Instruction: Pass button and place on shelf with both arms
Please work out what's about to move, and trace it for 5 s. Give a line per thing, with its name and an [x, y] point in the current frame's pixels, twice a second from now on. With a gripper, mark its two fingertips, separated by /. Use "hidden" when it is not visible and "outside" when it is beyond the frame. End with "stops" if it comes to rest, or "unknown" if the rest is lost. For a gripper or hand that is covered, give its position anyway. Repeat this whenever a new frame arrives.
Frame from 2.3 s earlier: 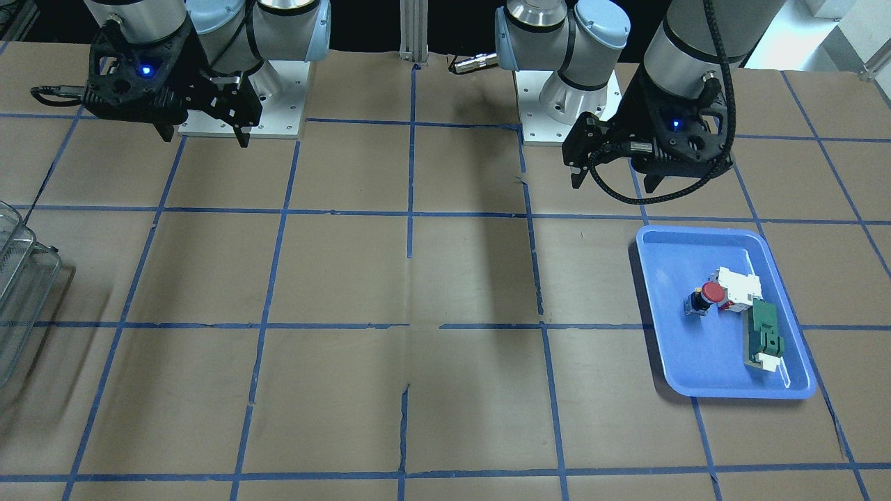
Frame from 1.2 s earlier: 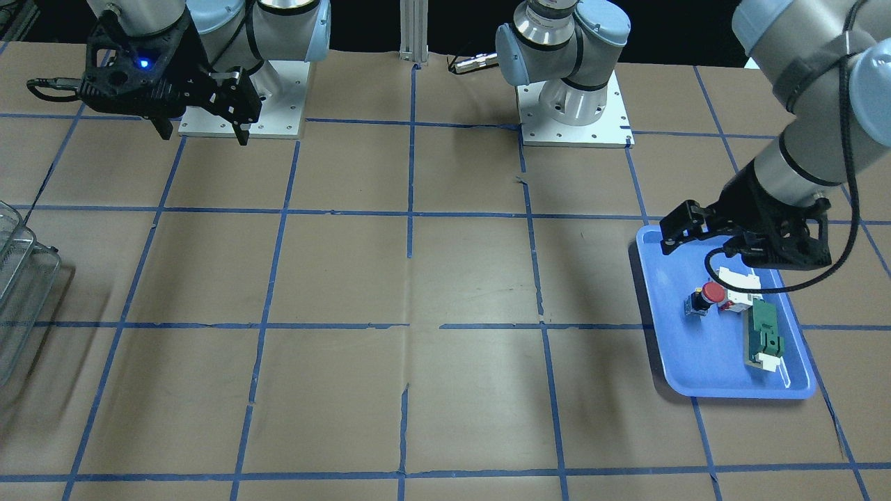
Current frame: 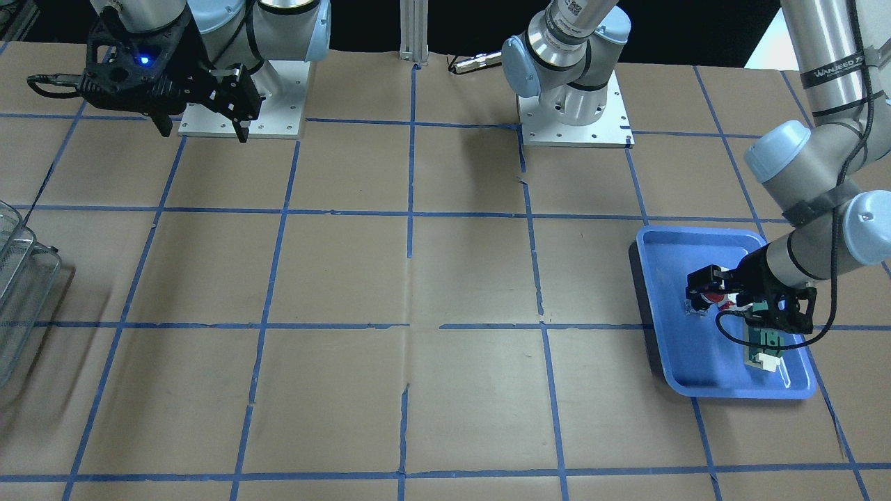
red-capped push button: [704, 298] [704, 298] [704, 298] [705, 298] [707, 298] [709, 298] [639, 280] [546, 257] [472, 234] [423, 212] [374, 190]
robot's left gripper: [734, 300]/[688, 293] [719, 296]/[682, 290] [717, 294]/[688, 290] [720, 296]/[693, 292] [721, 299]/[696, 296] [724, 299]/[703, 296] [690, 279]/[671, 275] [587, 258]/[573, 253] [478, 226]/[468, 213] [401, 186]/[390, 166] [381, 186]/[369, 166]
robot's right gripper: [242, 137]/[172, 131] [241, 136]/[171, 130] [241, 137]/[171, 131] [242, 138]/[171, 132] [243, 137]/[173, 131] [242, 143]/[174, 134] [262, 152]/[203, 139] [300, 161]/[256, 146] [275, 171]/[251, 151] [270, 165]/[263, 136] [279, 155]/[280, 125]

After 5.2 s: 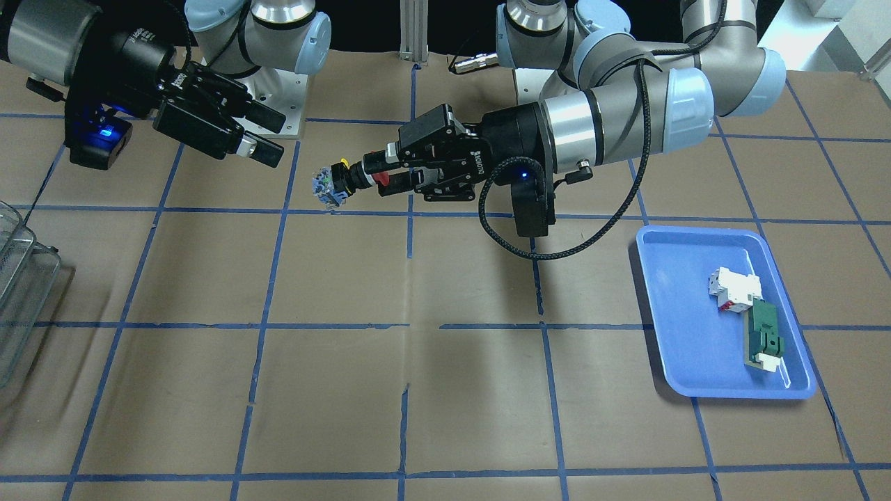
red-capped push button: [351, 180] [347, 176] [344, 172] [341, 168] [341, 168] [342, 167] [342, 166] [326, 171] [275, 187] [224, 203] [194, 213]
robot's left gripper: [379, 185]/[367, 166] [374, 177]/[362, 157] [370, 177]/[358, 157] [369, 176]/[356, 156] [369, 176]/[356, 157] [369, 176]/[356, 157] [369, 173]/[356, 153] [369, 171]/[356, 151] [386, 179]/[359, 137] [417, 210]/[379, 174] [470, 233]/[421, 217]
robot's right gripper: [282, 157]/[285, 125] [288, 178]/[292, 141] [295, 194]/[302, 150] [319, 196]/[324, 149] [328, 200]/[332, 150] [333, 198]/[336, 155] [340, 188]/[342, 165] [339, 188]/[341, 165] [333, 191]/[335, 168] [250, 223]/[249, 205] [128, 227]/[120, 217]

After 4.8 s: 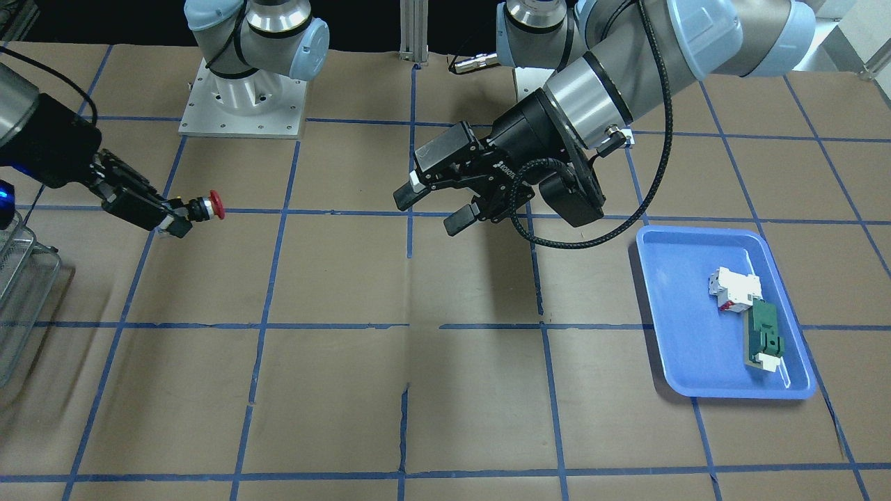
robot's left gripper: [446, 228]/[401, 205] [519, 225]/[461, 213] [591, 178]/[525, 164] [634, 182]/[569, 170] [636, 181]/[572, 171] [656, 183]/[590, 176] [660, 185]/[593, 179] [661, 185]/[594, 179] [662, 183]/[594, 179] [658, 181]/[591, 178] [655, 180]/[588, 177]
robot's right gripper: [184, 230]/[177, 217] [61, 221]/[54, 211] outside outside outside outside outside [51, 203]/outside [235, 163]/[165, 151] [271, 132]/[205, 123] [247, 134]/[183, 123]

